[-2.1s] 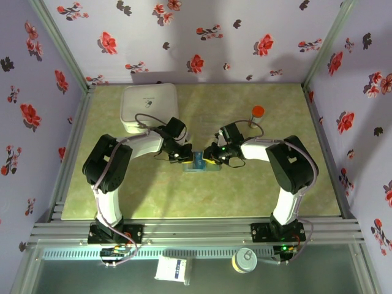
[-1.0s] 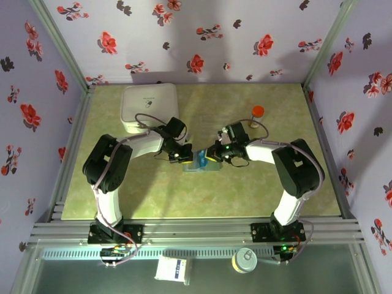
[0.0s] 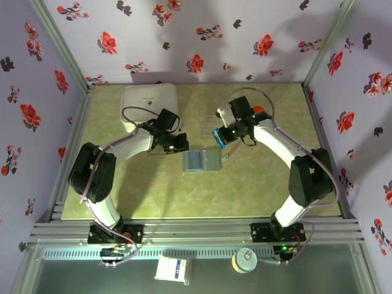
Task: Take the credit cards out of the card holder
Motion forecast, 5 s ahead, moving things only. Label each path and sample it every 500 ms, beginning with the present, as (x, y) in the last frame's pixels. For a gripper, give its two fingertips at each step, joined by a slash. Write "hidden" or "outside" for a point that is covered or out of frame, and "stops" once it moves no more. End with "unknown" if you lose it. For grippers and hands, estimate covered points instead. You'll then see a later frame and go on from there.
blue credit card: (219, 138) (217, 132) (214, 126) (213, 125) (214, 128) (213, 132) (213, 136) stops
robot's left gripper: (187, 149)/(188, 149) (182, 144)/(183, 144) (178, 143)/(178, 143) (176, 144)/(176, 144) (176, 144)/(176, 144) (175, 145)/(175, 145) (176, 145)/(176, 145) (177, 141)/(177, 141) (183, 141)/(183, 141) (187, 150)/(188, 150) (185, 159)/(185, 159)
robot's right gripper: (221, 137)/(221, 136) (218, 128)/(218, 127) (214, 124)/(214, 123) (213, 122)/(213, 121) (213, 128)/(213, 128) (212, 135)/(212, 135) (212, 136)/(212, 133) (210, 127)/(211, 124) (206, 128)/(210, 126) (206, 147)/(211, 147) (202, 154)/(205, 155)

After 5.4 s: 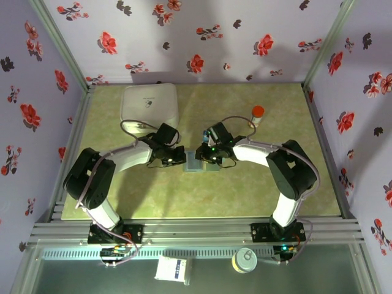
robot's left gripper: (185, 161)/(185, 161) (184, 164)/(184, 164) (183, 164)/(183, 164) (182, 165)/(182, 165) (186, 156)/(189, 155) (190, 158)/(194, 156) (189, 159)/(194, 157) (192, 157)/(195, 156) (202, 153)/(203, 153) (210, 156)/(211, 155) (210, 152)/(214, 151)
robot's right gripper: (197, 158)/(201, 159) (196, 159)/(198, 160) (198, 160)/(201, 161) (199, 160)/(201, 160) (199, 160)/(201, 160) (199, 160)/(201, 160) (199, 160)/(201, 161) (199, 159)/(202, 159) (212, 153)/(215, 154) (219, 155)/(222, 156) (218, 155)/(222, 157)

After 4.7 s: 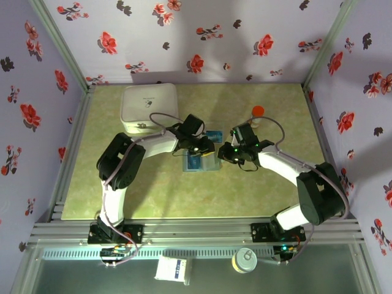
robot's left gripper: (211, 153)/(214, 152) (206, 153)/(209, 152) (185, 154)/(188, 152) (187, 156)/(187, 156) (186, 161)/(186, 161) (185, 160)/(185, 160) (185, 158)/(185, 158) (188, 161)/(188, 161) (188, 161)/(188, 160) (188, 159)/(188, 159) (190, 161)/(190, 161)
robot's right gripper: (220, 155)/(223, 156) (217, 155)/(220, 156) (201, 155)/(204, 157) (195, 154)/(198, 155) (196, 156)/(199, 157) (198, 158)/(202, 159) (198, 154)/(202, 155) (195, 157)/(199, 158) (197, 157)/(201, 158) (198, 155)/(202, 157) (200, 158)/(204, 160)

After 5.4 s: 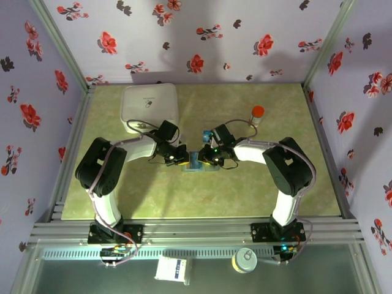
blue credit card: (196, 160) (196, 160) (195, 159) (195, 159) (203, 159) (211, 151) (214, 135) (214, 129) (214, 132) (213, 133) (213, 136)
robot's right gripper: (199, 159)/(203, 161) (199, 159)/(202, 160) (198, 158)/(200, 159) (200, 157)/(201, 158) (207, 157)/(208, 157) (214, 148)/(214, 148) (216, 133)/(217, 133) (215, 128)/(215, 127) (214, 130)/(214, 129) stops

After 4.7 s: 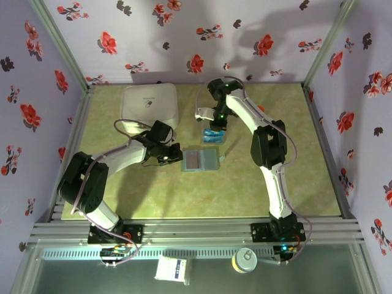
robot's left gripper: (182, 159)/(182, 159) (182, 159)/(182, 159) (182, 160)/(182, 160) (184, 160)/(184, 160) (184, 163)/(184, 163) (182, 162)/(182, 162) (181, 162)/(181, 162) (181, 163)/(181, 163) (181, 163)/(181, 163) (184, 160)/(187, 159) (187, 158)/(190, 157)
robot's right gripper: (214, 131)/(214, 130) (214, 131)/(215, 128) (208, 138)/(211, 136) (203, 149)/(206, 149) (195, 154)/(199, 155) (191, 153)/(194, 155) (192, 158)/(196, 159) (195, 160)/(199, 161) stops

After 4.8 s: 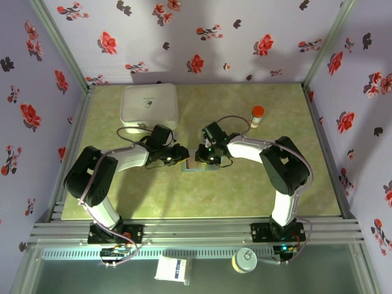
robot's left gripper: (186, 158)/(189, 156) (187, 159)/(190, 157) (189, 158)/(191, 157) (194, 153)/(195, 152) (202, 155)/(203, 155) (205, 153)/(208, 152) (208, 151)/(212, 149) (196, 155)/(200, 153) (184, 158)/(186, 157) stops
robot's right gripper: (197, 160)/(201, 161) (197, 160)/(201, 161) (197, 160)/(201, 161) (201, 154)/(206, 155) (210, 152)/(215, 153) (214, 153)/(219, 154) (218, 152)/(223, 153) (213, 155)/(217, 157) (197, 156)/(201, 157) (194, 156)/(197, 157) (194, 157)/(197, 158)

